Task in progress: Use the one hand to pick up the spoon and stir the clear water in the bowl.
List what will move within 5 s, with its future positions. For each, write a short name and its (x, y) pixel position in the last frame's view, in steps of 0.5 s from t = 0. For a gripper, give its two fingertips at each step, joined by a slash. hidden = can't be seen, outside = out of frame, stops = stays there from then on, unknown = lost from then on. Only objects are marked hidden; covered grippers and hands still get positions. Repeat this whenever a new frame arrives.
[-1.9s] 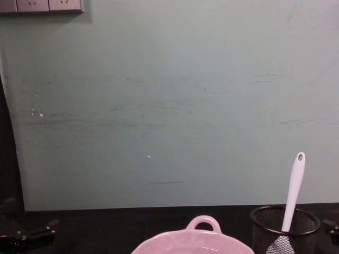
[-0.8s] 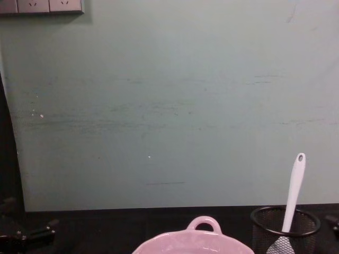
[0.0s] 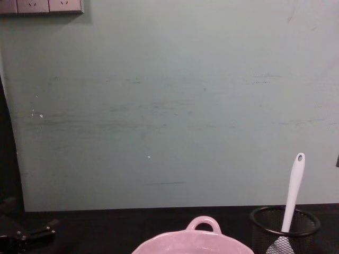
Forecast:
white silicone spatula: (289, 213) (289, 213) (289, 213) (289, 213) (289, 213) (289, 213) (289, 214) (288, 176) (286, 139) (239, 117) (201, 187)
robot's right gripper: outside (300, 164)/(322, 183) (271, 167)/(296, 183) (277, 170)/(300, 187) (279, 169)/(301, 186) (282, 172)/(296, 183) (290, 176)/(293, 179) (289, 155)/(293, 156) (287, 90)/(291, 91) (235, 68)/(239, 69) (191, 142)/(194, 141)

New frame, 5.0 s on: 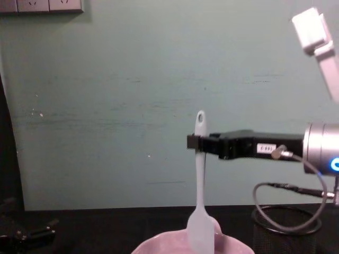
white silicone spatula: (201, 187) (193, 207) (197, 206) (200, 205) (200, 204) (184, 203) (169, 202) (168, 205) (168, 209) (163, 208) (171, 195)
robot's right gripper: (191, 142)/(194, 141) (181, 165)/(185, 163) (151, 165)/(155, 164) (167, 155)/(171, 153) (182, 164)/(186, 162) (148, 171)/(152, 169) (159, 156)/(163, 155) (187, 153)/(191, 152) (177, 163)/(181, 161) (145, 163)/(149, 162) (159, 148)/(164, 147)

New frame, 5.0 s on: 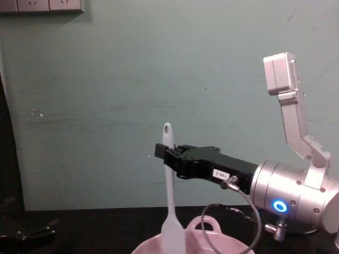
white silicone spatula: (171, 195) (197, 198) (177, 209) (155, 205) (183, 196) (187, 197) (174, 204) (165, 206) (183, 198) (194, 202) (176, 210)
robot's right gripper: (159, 148)/(164, 147) (180, 153)/(184, 151) (160, 165)/(165, 163) (144, 159)/(148, 158) (168, 147)/(173, 145) (181, 158)/(185, 156) (162, 173)/(166, 171) (148, 162)/(153, 160) (165, 152)/(170, 150) (183, 156)/(188, 154) (158, 172)/(162, 170)

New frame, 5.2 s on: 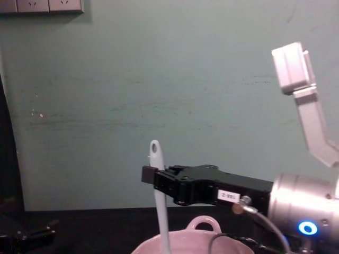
white silicone spatula: (163, 214) (179, 204) (183, 204) (179, 211) (154, 206) (183, 198) (203, 192) (217, 179) (246, 142) (269, 144) (282, 166)
robot's right gripper: (146, 172)/(150, 170) (159, 157)/(164, 155) (182, 158)/(187, 156) (161, 167)/(165, 165) (140, 162)/(145, 160) (169, 153)/(173, 152) (193, 143)/(197, 142) (206, 127)/(210, 127) (244, 84)/(248, 85) (284, 91)/(287, 94) (288, 116)/(291, 119)

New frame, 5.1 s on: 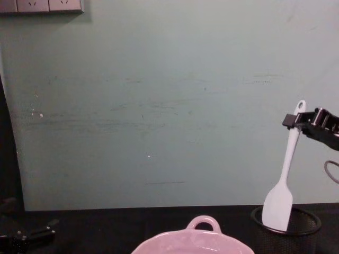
white silicone spatula: (285, 170) (287, 184) (288, 198) (288, 206) (286, 208) (286, 210) stops
robot's right gripper: (288, 121)/(291, 123) (287, 141)/(290, 144) (287, 156)/(290, 158) (285, 163)/(288, 165) (282, 166)/(285, 168) (283, 170)/(286, 172) (280, 168)/(287, 173) (273, 164)/(291, 175) (273, 164)/(298, 174) (289, 164)/(321, 163) outside

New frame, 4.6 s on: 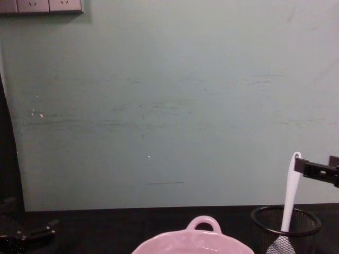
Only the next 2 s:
robot's right gripper: (297, 164)/(331, 160) outside outside stops

